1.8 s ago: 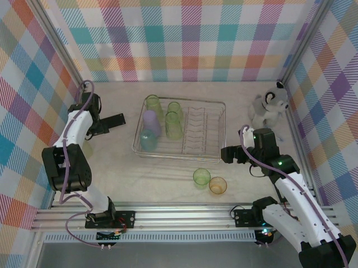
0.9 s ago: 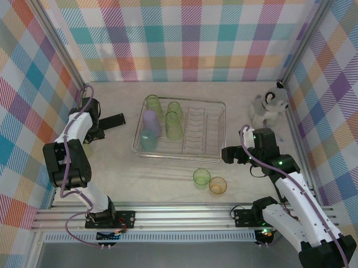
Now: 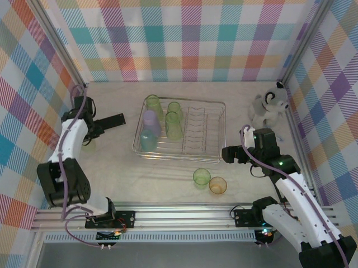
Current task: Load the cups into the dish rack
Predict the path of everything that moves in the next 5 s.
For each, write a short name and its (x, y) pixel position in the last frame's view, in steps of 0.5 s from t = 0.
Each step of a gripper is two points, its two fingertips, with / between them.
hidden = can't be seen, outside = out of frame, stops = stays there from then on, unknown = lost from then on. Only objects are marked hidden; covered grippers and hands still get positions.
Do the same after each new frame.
pale yellow-green frosted cup: (87, 143) (107, 116) (147, 94) (174, 97) (177, 94) (180, 97) (180, 99) (180, 100) (178, 107) (172, 119) (171, 133)
robot's left gripper: (92, 136)/(93, 136) (106, 110)/(106, 109) (141, 89)/(141, 88) (168, 91)/(168, 91) (171, 90)/(171, 89) (173, 92)/(173, 92) (173, 96)/(173, 95) (174, 96)/(174, 96) (174, 103)/(172, 92) (125, 114)/(142, 106) (107, 132)/(128, 126)
robot's right gripper: (225, 151)/(243, 148) (225, 149)/(244, 146) (228, 143)/(248, 142) (218, 115)/(234, 117) (207, 97)/(213, 103) (191, 95)/(196, 103) (182, 94)/(186, 102) (181, 100)/(186, 107) (183, 103)/(188, 107) (181, 113)/(191, 113) (170, 136)/(181, 133)

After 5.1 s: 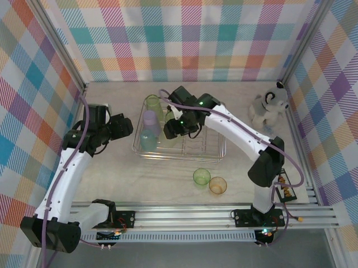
pale yellow-green frosted cup: (171, 136) (173, 141) (174, 144) stops
robot's left gripper: (106, 132)/(127, 126) (102, 134)/(123, 128) (101, 136)/(122, 129) (97, 139)/(118, 131) (82, 151)/(102, 137) (70, 160)/(88, 144) (65, 169)/(80, 153) (63, 180)/(75, 164) (69, 176)/(81, 160) (69, 172)/(79, 157) (77, 174)/(83, 162)
robot's right gripper: (169, 136)/(181, 132) (170, 142)/(182, 137) (169, 148)/(180, 142) (167, 150)/(182, 141) (160, 151)/(178, 141) (169, 149)/(188, 140) (182, 144)/(202, 137) stops

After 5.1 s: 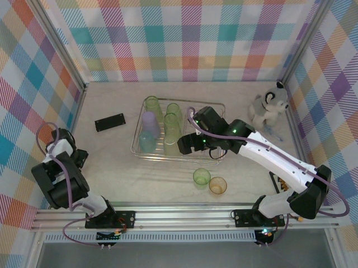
clear frosted cup: hidden hidden (102, 126) (143, 116) (176, 112) (192, 113) (194, 114) (194, 114) (193, 113) (192, 113) (201, 112)
robot's left gripper: (78, 173)/(83, 162) (84, 154)/(84, 153) (102, 122)/(102, 121) (144, 108)/(144, 107) (183, 106)/(182, 105) (194, 109)/(194, 109) (194, 110)/(194, 110) (194, 109)/(194, 109) (192, 109)/(192, 109) (190, 113)/(192, 108) (164, 118)/(179, 115)
robot's right gripper: (182, 145)/(201, 139) (199, 138)/(221, 136) (214, 132)/(234, 132) (221, 134)/(242, 134) (226, 131)/(247, 133) (212, 111)/(221, 118) (202, 104)/(206, 114) (197, 108)/(199, 118) (193, 109)/(195, 117) (193, 111)/(195, 117) (202, 110)/(211, 112)

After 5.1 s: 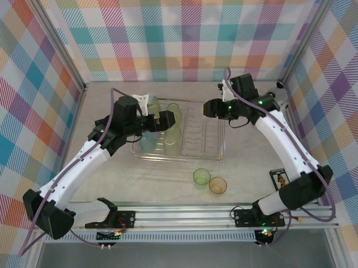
clear frosted cup: (204, 112) (213, 116) (212, 116) (212, 116) (213, 117) stops
robot's left gripper: (158, 119)/(175, 117) (147, 122)/(166, 122) (146, 125)/(165, 125) (145, 126)/(164, 126) (145, 127)/(164, 127) (145, 127)/(164, 127) (145, 128)/(165, 128) (147, 130)/(166, 131) (148, 139)/(163, 142) (170, 160)/(183, 166) (209, 175)/(220, 182)
robot's right gripper: (205, 111)/(215, 112) (212, 117)/(223, 114) (208, 115)/(218, 111) (207, 114)/(216, 110) (208, 115)/(217, 110) (210, 118)/(219, 113) (207, 120)/(220, 112) (207, 121)/(221, 114) (211, 109)/(228, 106) (231, 137)/(249, 138) (250, 158)/(268, 165)

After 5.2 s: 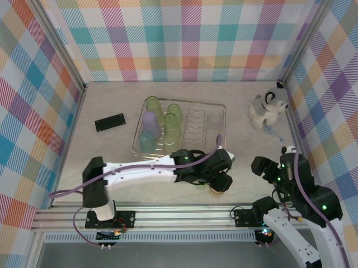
amber translucent cup: (218, 186) (218, 186) (217, 185) (216, 185) (215, 184) hidden (202, 146) (199, 132) (199, 130) stops
robot's left gripper: (218, 177)/(227, 183) (226, 187)/(233, 191) (218, 187)/(225, 190) (222, 187)/(224, 188) (223, 187)/(223, 187) (225, 175)/(225, 175) (198, 144)/(198, 144) (193, 129)/(193, 129) (194, 126)/(194, 126) stops
robot's right gripper: (256, 160)/(274, 168) (265, 165)/(282, 174) (264, 167)/(282, 176) (265, 165)/(285, 174) (264, 163)/(285, 172) (257, 157)/(278, 166) (223, 138)/(240, 142) (202, 120)/(210, 126) (199, 118)/(204, 124) (197, 122)/(200, 127) (198, 123)/(201, 128)

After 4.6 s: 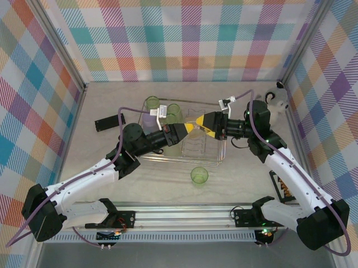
amber translucent cup: (198, 130) (199, 128) (210, 127) (213, 137) (212, 134) (212, 132) stops
robot's left gripper: (192, 126)/(192, 126) (190, 128)/(194, 126) (170, 136)/(182, 136) (157, 141)/(173, 143) (153, 142)/(170, 144) (150, 144)/(168, 146) (149, 145)/(167, 147) (148, 146)/(165, 148) (150, 150)/(167, 151) (160, 156)/(176, 160) (193, 170)/(207, 181)
robot's right gripper: (197, 122)/(200, 128) (199, 123)/(203, 127) (210, 122)/(220, 123) (211, 134)/(223, 131) (210, 133)/(221, 128) (206, 130)/(217, 124) (207, 132)/(216, 125) (205, 131)/(217, 122) (204, 132)/(218, 122) (209, 125)/(227, 118) (238, 152)/(259, 151)

